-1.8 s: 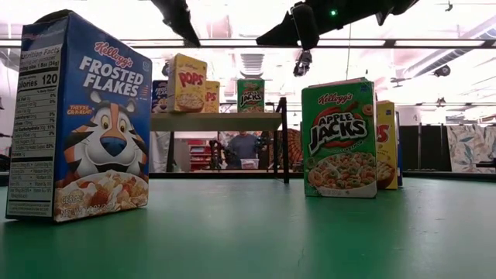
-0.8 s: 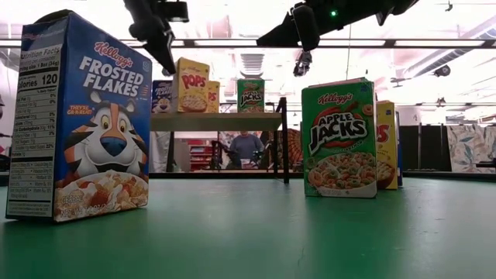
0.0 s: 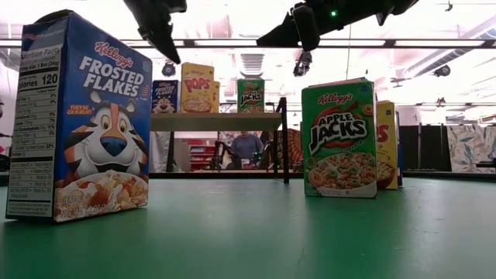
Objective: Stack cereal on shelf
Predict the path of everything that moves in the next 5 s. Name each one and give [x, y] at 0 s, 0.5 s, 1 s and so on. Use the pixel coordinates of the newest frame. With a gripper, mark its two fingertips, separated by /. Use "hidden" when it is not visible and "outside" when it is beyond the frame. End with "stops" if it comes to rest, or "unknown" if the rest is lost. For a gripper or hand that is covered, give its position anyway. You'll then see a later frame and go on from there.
robot's left gripper: [181, 63]/[181, 63] [186, 86]/[186, 86] [193, 85]/[193, 85] [197, 86]/[197, 86] [177, 74]/[177, 74] [185, 82]/[185, 82] [187, 83]/[187, 83] [210, 83]/[210, 83] [206, 91]/[206, 91] [218, 54]/[218, 54] [215, 60]/[215, 60]

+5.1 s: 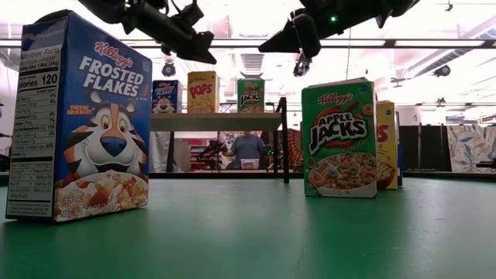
robot's left gripper: [216, 62]/[216, 62] [211, 69]/[211, 69] [206, 56]/[206, 56] [182, 70]/[182, 70] [185, 79]/[185, 79] [186, 75]/[186, 75] [171, 67]/[171, 67] [172, 69]/[172, 69] [175, 70]/[175, 70] stops
robot's right gripper: [260, 50]/[260, 50] [260, 50]/[260, 50] [260, 50]/[260, 50] [260, 50]/[260, 50] [260, 50]/[260, 50] [261, 53]/[261, 53] [259, 50]/[259, 50] [255, 37]/[255, 37] [254, 27]/[254, 27] [254, 8]/[254, 8] [298, 40]/[298, 40]

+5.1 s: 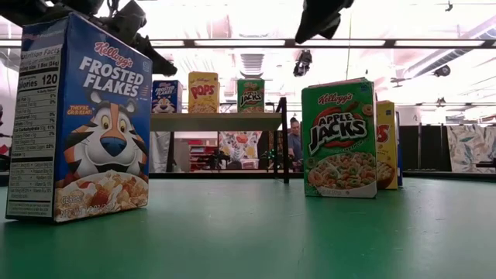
green Apple Jacks cereal box: [339, 138] [339, 138] [339, 138] [339, 138] [327, 139] [328, 139] [329, 133] [307, 113] [264, 70] [247, 61] [248, 81]
robot's left gripper: [177, 71]/[177, 71] [177, 63]/[177, 63] [177, 59]/[177, 59] [177, 59]/[177, 59] [177, 59]/[177, 59] [177, 59]/[177, 59] [178, 60]/[178, 60] stops
robot's right gripper: [302, 40]/[302, 41] [350, 48]/[344, 60] [361, 62]/[350, 75] [359, 73]/[350, 88] [347, 79]/[339, 92] [348, 79]/[340, 91] [363, 122]/[350, 126] [344, 106]/[335, 111] [277, 45]/[270, 53] [252, 48]/[252, 51] [256, 74]/[255, 76]

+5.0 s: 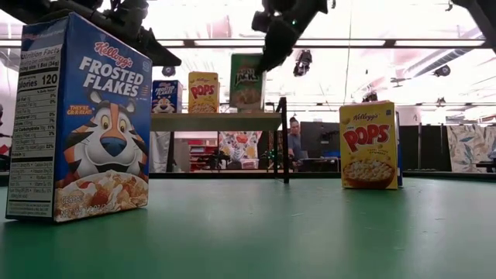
green Apple Jacks cereal box: [248, 81] [249, 88] stops
robot's left gripper: [181, 62]/[181, 62] [181, 62]/[181, 62] [181, 62]/[181, 62] [182, 57]/[182, 57] [183, 41]/[183, 41] stops
robot's right gripper: [256, 74]/[255, 76] [256, 83]/[255, 85] [252, 75]/[252, 78] [250, 38]/[251, 45] [257, 80]/[257, 80] [258, 91]/[258, 91] [249, 89]/[249, 89] [239, 84]/[239, 84] [238, 83]/[238, 83] [242, 86]/[242, 86] [252, 94]/[252, 94]

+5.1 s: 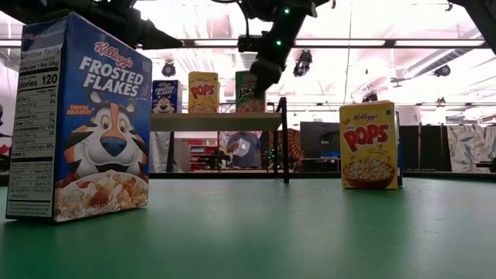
robot's left gripper: [182, 44]/[182, 44] [182, 44]/[182, 44] [182, 44]/[182, 44] [182, 44]/[182, 44] [182, 45]/[182, 45] [178, 60]/[178, 60] [162, 15]/[162, 15] outside outside outside outside
robot's right gripper: [257, 96]/[257, 96] [255, 96]/[255, 96] [250, 98]/[250, 98] [249, 98]/[249, 98] [245, 85]/[245, 85] [239, 64]/[239, 64] [249, 40]/[249, 40] [243, 13]/[243, 13] [243, 17]/[243, 17] stops

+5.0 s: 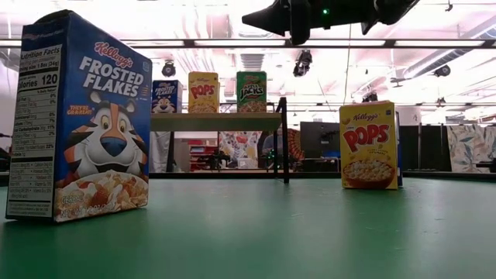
green Apple Jacks cereal box: hidden hidden hidden [99, 22] [197, 44] [219, 60] [221, 75] [222, 80] [222, 81] stops
robot's left gripper: outside outside outside [87, 0]/outside [192, 27]/[191, 26] [210, 50]/[210, 49] [210, 62]/[211, 61] [210, 64]/[212, 63] [211, 65]/[213, 64] [214, 68]/[217, 67] [218, 78]/[220, 77]
robot's right gripper: [244, 21]/[244, 21] [244, 22]/[244, 22] [245, 23]/[245, 23] [258, 31]/[258, 31] [271, 37]/[271, 37] [271, 38]/[271, 38] [272, 43]/[272, 43] stops

